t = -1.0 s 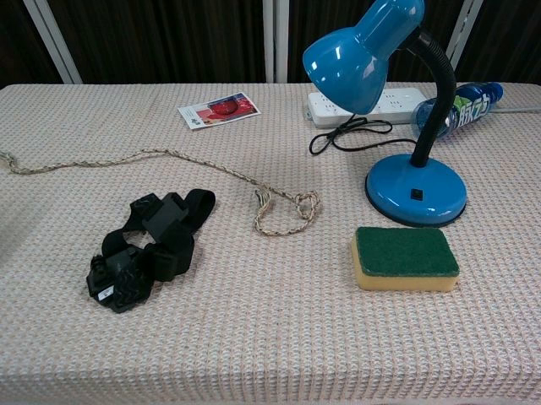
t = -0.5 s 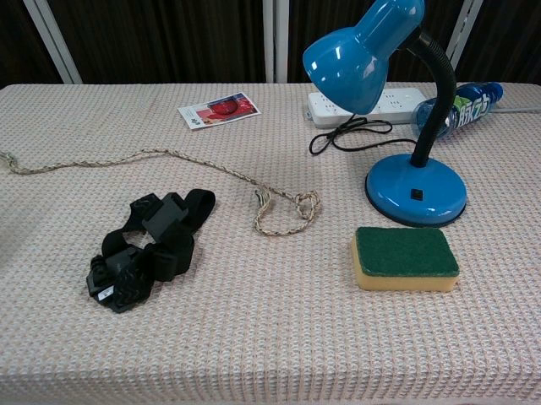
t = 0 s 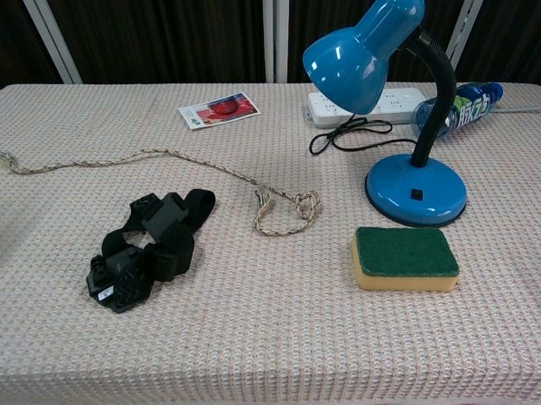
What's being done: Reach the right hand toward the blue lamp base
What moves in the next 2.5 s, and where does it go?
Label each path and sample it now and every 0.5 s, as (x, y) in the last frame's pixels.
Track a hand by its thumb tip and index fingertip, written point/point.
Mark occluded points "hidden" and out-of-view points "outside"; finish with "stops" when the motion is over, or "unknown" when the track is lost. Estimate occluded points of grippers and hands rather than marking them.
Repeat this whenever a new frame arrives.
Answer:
right robot hand: outside (539, 221)/(533, 138) (490, 249)/(442, 176) (460, 241)/(415, 195) (462, 241)/(414, 196) (462, 248)/(414, 196)

